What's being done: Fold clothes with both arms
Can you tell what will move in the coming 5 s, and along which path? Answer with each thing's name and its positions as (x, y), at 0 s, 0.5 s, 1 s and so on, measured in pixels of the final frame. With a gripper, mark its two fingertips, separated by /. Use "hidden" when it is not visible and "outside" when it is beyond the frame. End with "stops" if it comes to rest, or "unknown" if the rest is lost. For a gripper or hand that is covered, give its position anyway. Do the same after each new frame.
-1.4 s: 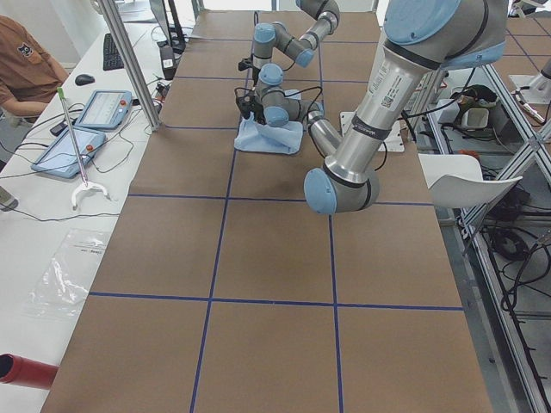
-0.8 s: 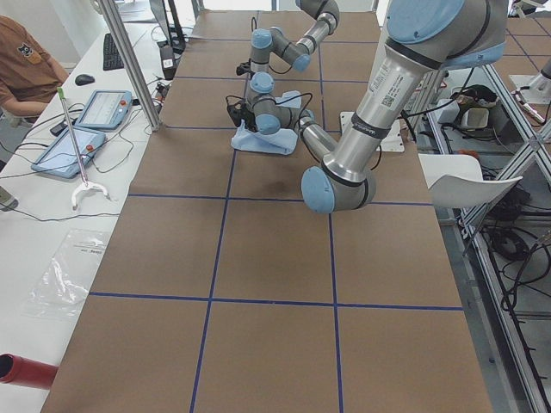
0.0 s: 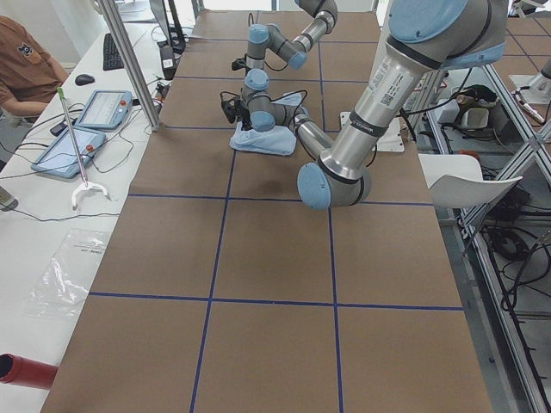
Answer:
robot's left gripper: (242, 129)/(239, 123) (231, 142)/(222, 124) (214, 168)/(211, 148) (190, 210)/(196, 187) (185, 259)/(201, 235) (201, 285)/(217, 258) (215, 292)/(227, 264) (232, 291)/(241, 262) (234, 295)/(243, 265) stops
robot's right gripper: (248, 107)/(255, 104) (244, 104)/(255, 98) (234, 84)/(239, 75) (230, 46)/(231, 36) (250, 18)/(247, 10) (267, 12)/(266, 6) (272, 11)/(272, 5) (274, 10)/(276, 4) stops

